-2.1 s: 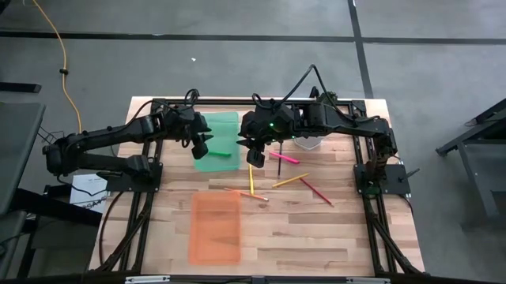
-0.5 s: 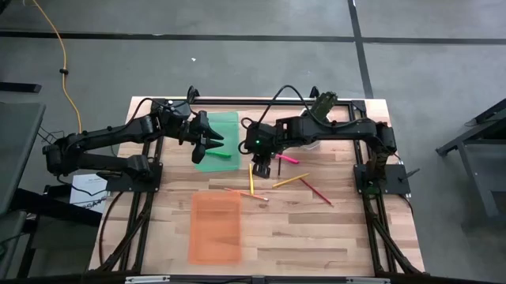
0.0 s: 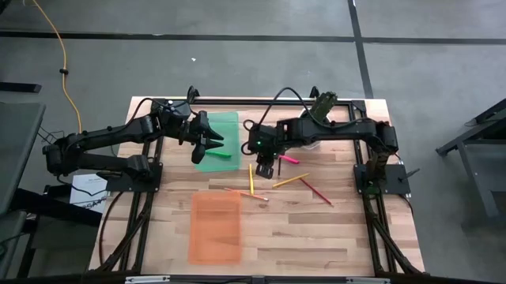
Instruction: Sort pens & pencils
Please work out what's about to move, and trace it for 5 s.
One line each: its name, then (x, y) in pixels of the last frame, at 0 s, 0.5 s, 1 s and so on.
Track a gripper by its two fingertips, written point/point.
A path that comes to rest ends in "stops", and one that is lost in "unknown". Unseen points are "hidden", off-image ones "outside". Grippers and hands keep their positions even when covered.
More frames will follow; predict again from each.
robot's right gripper: (258, 161)/(259, 156) (260, 167)/(261, 162) (270, 168)/(271, 164) (273, 158)/(275, 154) stops

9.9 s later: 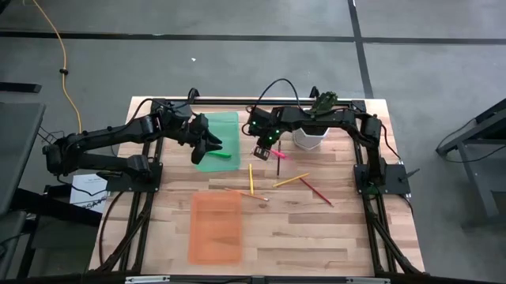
bright pink pen: (272, 151) (262, 142) (255, 135) (249, 130) (242, 129) (235, 128) (230, 126) stops
robot's left gripper: (221, 143)/(222, 148) (223, 141)/(223, 146) (225, 137)/(225, 142) (226, 134)/(226, 139) (228, 127)/(228, 132) (229, 124)/(229, 129) (229, 122)/(230, 127) stops
robot's right gripper: (260, 146)/(261, 145) (249, 135)/(249, 134) (243, 127)/(244, 126) (237, 122)/(237, 121) (228, 118)/(229, 117) (223, 121)/(223, 120) (221, 119)/(221, 118) stops

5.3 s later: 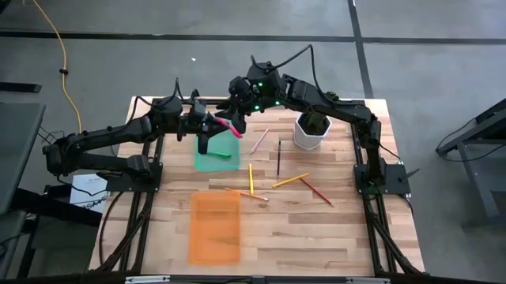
bright pink pen: (228, 127) (221, 130) (215, 134) (217, 144) (224, 156) stops
robot's left gripper: (229, 126)/(229, 127) (223, 132)/(223, 133) (214, 136)/(214, 137) (216, 140)/(216, 143) (217, 141)/(217, 143) (218, 132)/(218, 134) (214, 130)/(215, 132) stops
robot's right gripper: (215, 115)/(217, 109) (217, 105)/(219, 100) (220, 109)/(221, 103) (222, 111)/(223, 105) (224, 114)/(225, 108) (238, 130)/(240, 123) (246, 147)/(247, 141) (254, 163)/(255, 157) (248, 151)/(250, 146) (258, 144)/(259, 138) (262, 142)/(262, 136)

